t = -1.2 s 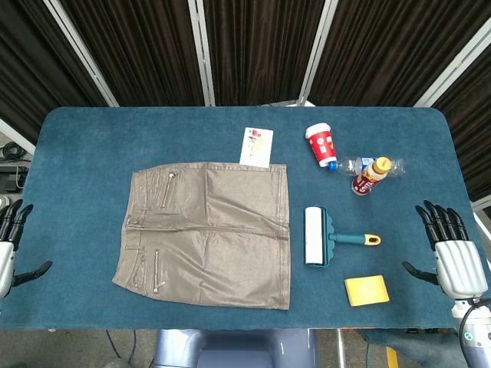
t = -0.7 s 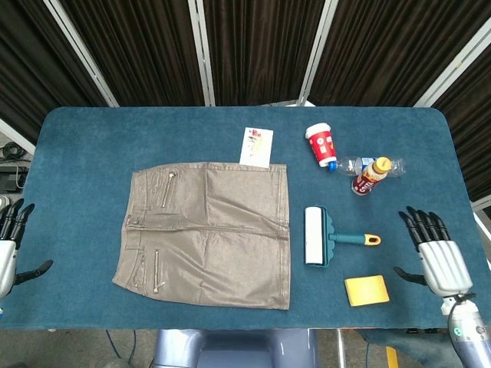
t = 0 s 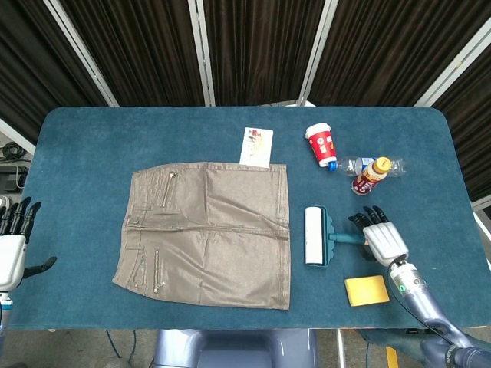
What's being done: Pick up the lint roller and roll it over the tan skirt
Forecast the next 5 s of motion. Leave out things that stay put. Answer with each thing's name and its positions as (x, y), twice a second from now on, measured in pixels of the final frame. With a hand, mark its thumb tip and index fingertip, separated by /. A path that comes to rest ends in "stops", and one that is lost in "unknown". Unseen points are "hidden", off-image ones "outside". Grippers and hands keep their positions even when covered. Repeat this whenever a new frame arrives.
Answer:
teal lint roller: (331, 237) (331, 237) (330, 235) (316, 229) (272, 232) (227, 257) (232, 250) (251, 237) (259, 235) (232, 263) (249, 246)
right robot hand: (362, 248)/(348, 219) (349, 245)/(338, 222) (346, 240)/(335, 225) (335, 234)/(324, 222) (289, 233)/(278, 221) (239, 253)/(231, 243) (242, 245)/(234, 236) (259, 233)/(252, 224) (266, 231)/(259, 222) (237, 258)/(230, 248) (255, 242)/(248, 233)

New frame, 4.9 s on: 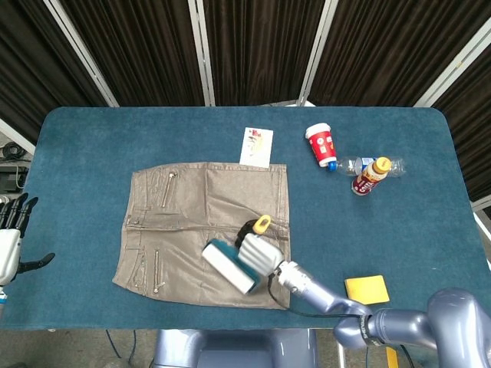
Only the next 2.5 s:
teal lint roller: (238, 257) (264, 234) (262, 239) (234, 263) (246, 253) (297, 226)
right robot hand: (243, 251)/(236, 242) (271, 231)/(264, 222) (270, 235)/(263, 227) (241, 259)/(234, 250) (253, 249)/(246, 240) (306, 224)/(298, 214)

